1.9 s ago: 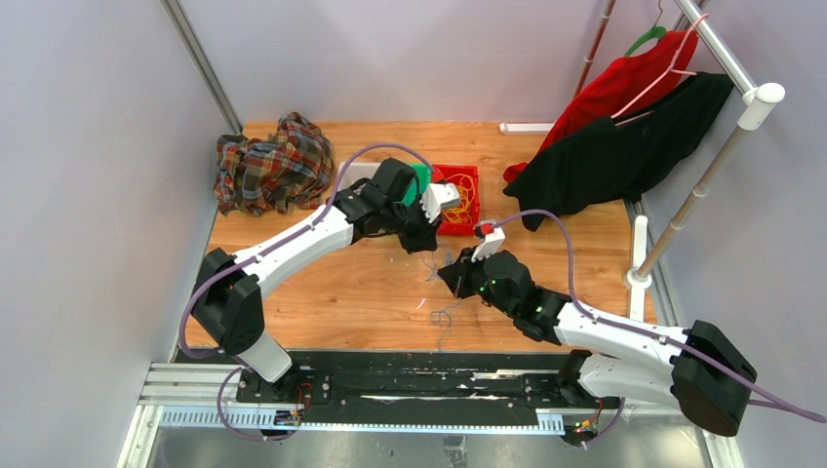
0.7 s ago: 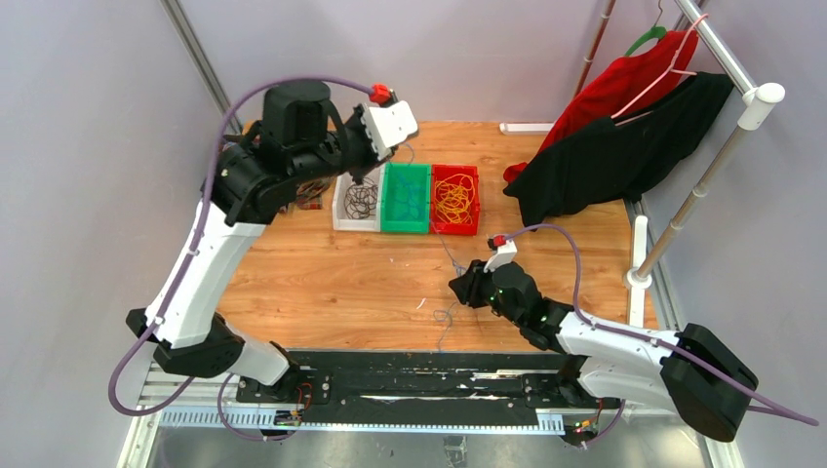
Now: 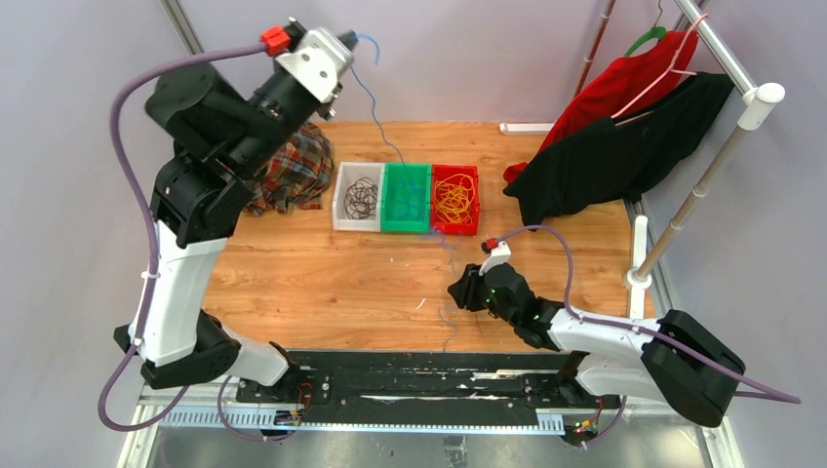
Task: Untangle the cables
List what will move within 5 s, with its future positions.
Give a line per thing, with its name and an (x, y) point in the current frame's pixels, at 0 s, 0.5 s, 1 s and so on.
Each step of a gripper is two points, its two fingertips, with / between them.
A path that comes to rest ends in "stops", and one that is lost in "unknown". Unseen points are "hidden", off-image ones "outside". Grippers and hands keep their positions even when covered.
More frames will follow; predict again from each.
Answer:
thin blue cable: (399, 163) (401, 174) (403, 186) (395, 205) (384, 211) (408, 205) stops
robot's left gripper: (356, 36)/(356, 36) outside (306, 5)/(306, 5) (385, 118)/(385, 118) (394, 108)/(394, 108) (404, 112)/(404, 112) (407, 118)/(407, 118) (413, 107)/(413, 107) (405, 108)/(405, 108) (408, 140)/(408, 140) (411, 173)/(411, 173)
robot's right gripper: (450, 288)/(458, 287) (459, 296)/(462, 296) (458, 292)/(461, 292) (460, 280)/(461, 280) (463, 282)/(464, 281) (468, 282)/(469, 282) (469, 283)/(470, 283) (470, 284)/(471, 284) (473, 286)/(473, 286) stops

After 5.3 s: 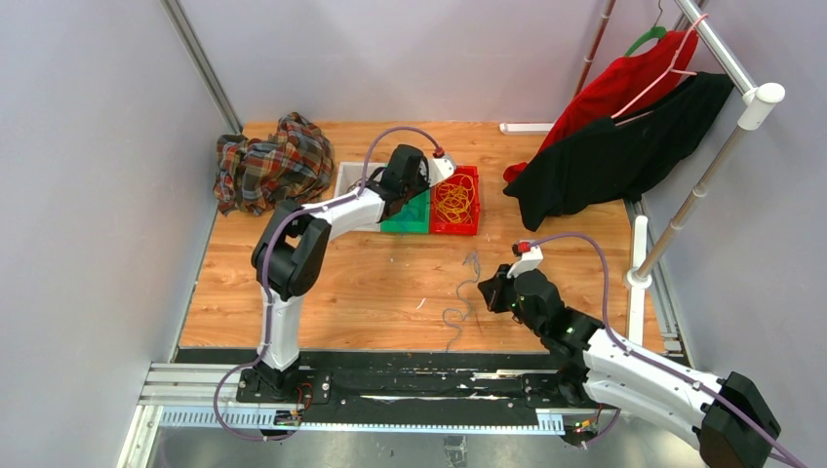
thin blue cable: (461, 299) (461, 299) (461, 299) (461, 299) (461, 299) (460, 296) (457, 286) (445, 293) (425, 335) stops
robot's left gripper: (408, 179)/(408, 179) (403, 154)/(416, 176) (404, 185)/(414, 206) (407, 201)/(410, 206) (395, 172)/(414, 202) (327, 162)/(356, 185) (295, 182)/(327, 202) (297, 195)/(329, 213) (306, 205)/(335, 224) stops
robot's right gripper: (480, 284)/(480, 283) (482, 285)/(482, 285) (482, 286)/(484, 286) (476, 289)/(492, 288) (470, 275)/(486, 272) (463, 250)/(463, 250) (457, 198)/(458, 198) (446, 62)/(447, 62) (421, 65)/(429, 61) (441, 286)/(460, 277) (428, 327)/(444, 318)

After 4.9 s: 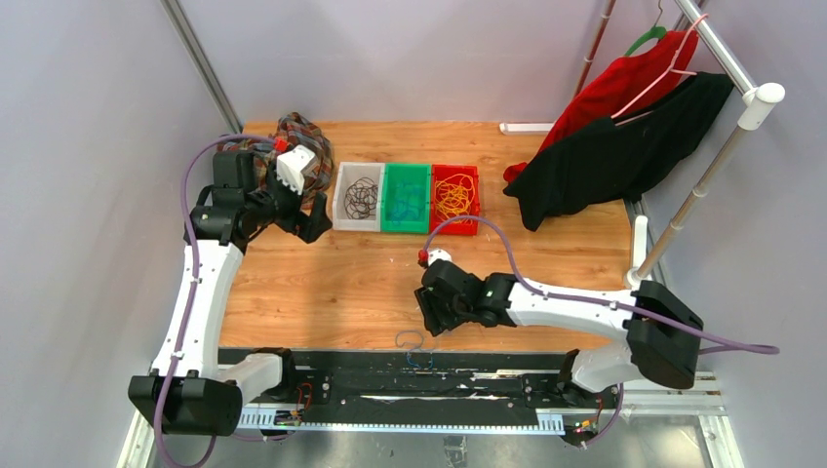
thin blue cable: (425, 335) (423, 336) (413, 316) (394, 241) (393, 205) (397, 185) (395, 180) (400, 186) (404, 193) stops
robot's left gripper: (302, 202)/(332, 223) (300, 202)/(330, 223) (297, 202)/(327, 223) (294, 201)/(325, 222) (292, 202)/(324, 223) (285, 202)/(319, 220) (276, 199)/(311, 215) (268, 201)/(303, 215) (264, 202)/(299, 214) (261, 201)/(297, 211) (259, 195)/(295, 205)
robot's right gripper: (427, 326)/(444, 316) (427, 333)/(440, 325) (423, 310)/(423, 310) (400, 209)/(401, 209) (403, 124)/(403, 123) (390, 128)/(391, 128) (387, 125)/(388, 125) (391, 122)/(391, 122) (402, 134)/(402, 134) (410, 170)/(411, 170) (410, 189)/(414, 187)

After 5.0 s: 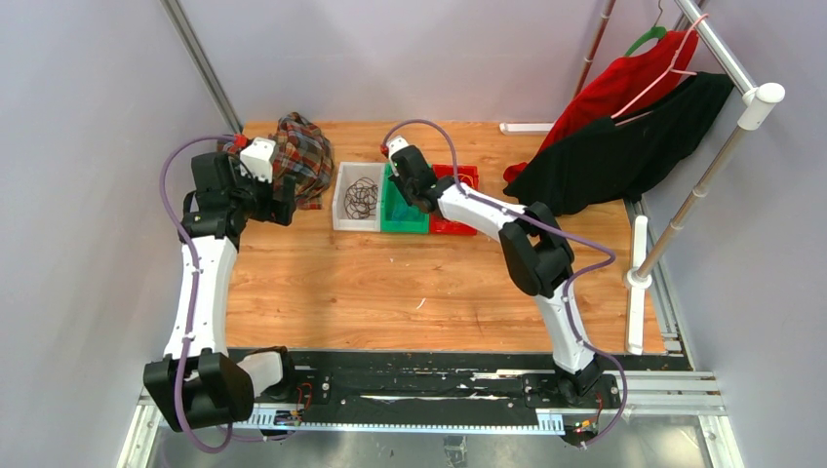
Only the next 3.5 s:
robot's left gripper: (258, 195)/(295, 205) (264, 196)/(300, 204) (298, 226)/(327, 229) (295, 223)/(325, 227) (301, 234)/(334, 242) (295, 226)/(329, 233) (287, 219)/(322, 222) (289, 224)/(323, 227)
robot's right gripper: (411, 190)/(413, 189) (405, 167)/(430, 155) (509, 209)/(539, 208) (576, 234)/(605, 245) (569, 241)/(597, 249) (556, 238)/(585, 242) (546, 239)/(575, 239) (544, 239)/(573, 239)

